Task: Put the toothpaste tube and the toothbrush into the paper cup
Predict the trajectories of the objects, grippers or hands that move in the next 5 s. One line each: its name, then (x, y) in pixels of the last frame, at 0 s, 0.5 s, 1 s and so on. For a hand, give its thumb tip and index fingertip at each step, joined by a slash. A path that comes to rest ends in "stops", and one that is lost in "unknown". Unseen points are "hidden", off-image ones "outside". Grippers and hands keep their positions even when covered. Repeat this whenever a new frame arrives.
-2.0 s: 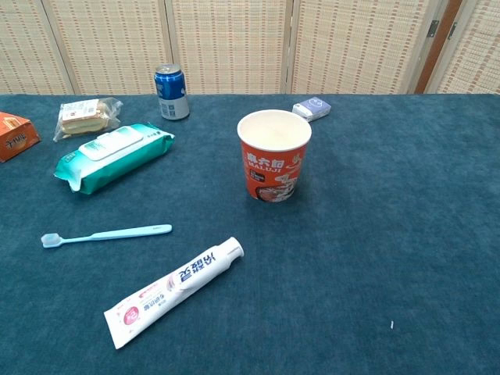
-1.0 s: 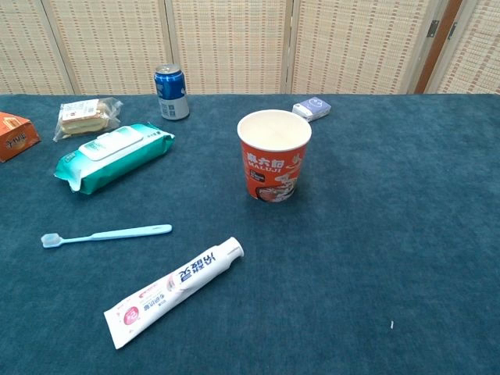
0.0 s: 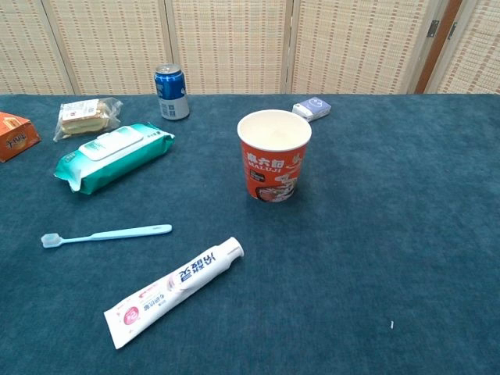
white toothpaste tube: (173, 291) (173, 291) (173, 291) (173, 291) (173, 291) (173, 291) (174, 290) (177, 284) (182, 275) (185, 271) (185, 271)
five-fingered robot hand: outside (0, 283)/(66, 209) (36, 296)/(107, 214) (90, 306)/(161, 207) (132, 316)/(201, 210) (156, 319)/(221, 218) (167, 318)/(227, 222) (168, 310)/(222, 217) (163, 292)/(213, 205) (164, 296)/(200, 239) (181, 304)/(210, 255)

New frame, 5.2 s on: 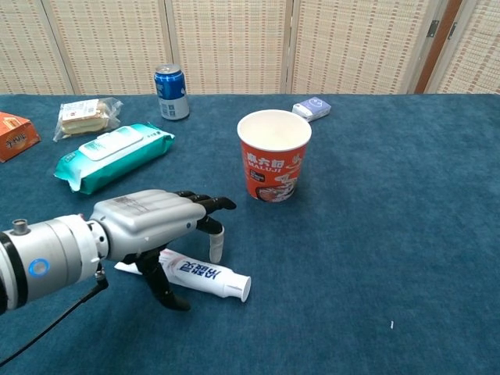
white toothpaste tube: (185, 271) (185, 271) (183, 270) (181, 267) (177, 249) (174, 201) (172, 146) (179, 97) (197, 57) (238, 49) (262, 45)
five-fingered robot hand: (187, 307)/(215, 260) (201, 297)/(224, 260) (208, 286)/(223, 259) (205, 280)/(219, 254) (197, 256)/(208, 229) (180, 200)/(187, 167) (171, 141)/(176, 106) (178, 87)/(182, 54) (197, 38)/(198, 7) (241, 29)/(238, 0) (268, 25)/(262, 0)

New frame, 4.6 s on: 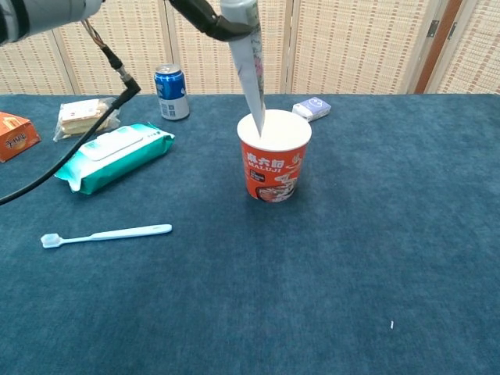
white toothpaste tube: (247, 48) (266, 45) (269, 66) (268, 84) (278, 94) (279, 108) (278, 121) (271, 131) (265, 133) (252, 131) (242, 132)
red paper cup: (273, 155) (273, 155) (273, 155) (273, 155) (273, 155) (273, 155) (273, 155) (274, 155) (274, 156) (268, 154) (262, 153)
five-fingered robot hand: (251, 29)/(247, 0) (272, 23)/(266, 0) (275, 52)/(270, 22) (273, 75)/(268, 45) (284, 85)/(280, 57) (285, 99)/(281, 72) (285, 113)/(280, 86) (276, 122)/(271, 96) (265, 123)/(263, 98) (258, 119)/(262, 98) (256, 118)/(265, 98)

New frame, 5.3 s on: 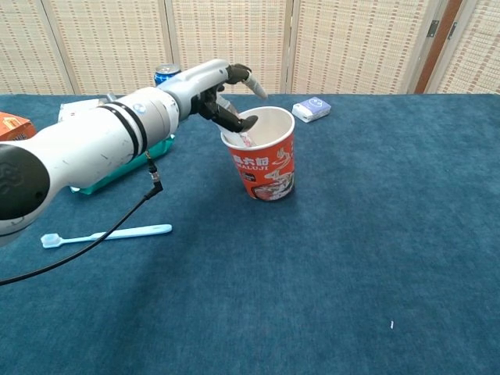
white toothpaste tube: (241, 134) (251, 136) (257, 137) stops
red paper cup: (261, 153) (269, 155) stops
five-fingered robot hand: (256, 118)/(266, 97) (272, 122)/(282, 99) (281, 126)/(292, 103) (283, 130)/(294, 107) (282, 124)/(293, 101) (273, 112)/(285, 80) (211, 102)/(232, 48) (121, 113)/(152, 58) (73, 156)/(107, 102) (66, 208)/(93, 166) (87, 221)/(98, 193)

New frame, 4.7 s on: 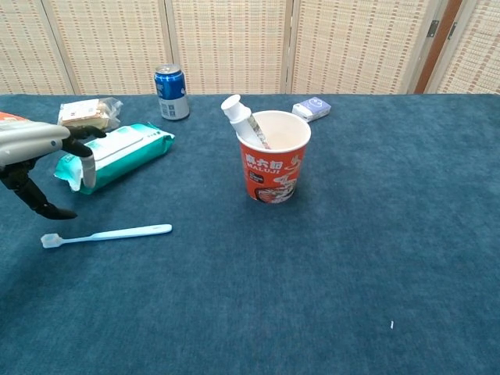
five-fingered robot hand: (75, 216)/(90, 185) (95, 224)/(103, 199) (112, 231)/(115, 209) (118, 234)/(123, 211) (120, 239)/(124, 216) (121, 243)/(122, 221) (120, 243)/(120, 224) (119, 241)/(118, 227) stops

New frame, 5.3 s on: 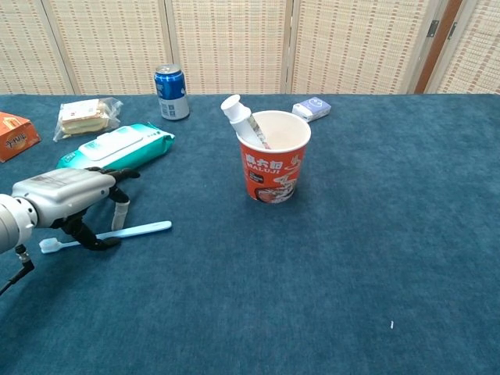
light blue toothbrush: (106, 236) (105, 232) (99, 208) (103, 163) (131, 109) (186, 82) (248, 74) (303, 61) (347, 51) (375, 50) (360, 53)
five-fingered robot hand: (118, 241)/(116, 229) (116, 236)/(115, 226) (112, 212)/(109, 201) (116, 167)/(114, 155) (143, 112)/(140, 100) (197, 82)/(192, 73) (259, 71)/(251, 62) (317, 54)/(306, 45) (364, 39)/(352, 31) (392, 38)/(380, 31) (373, 44)/(361, 37)

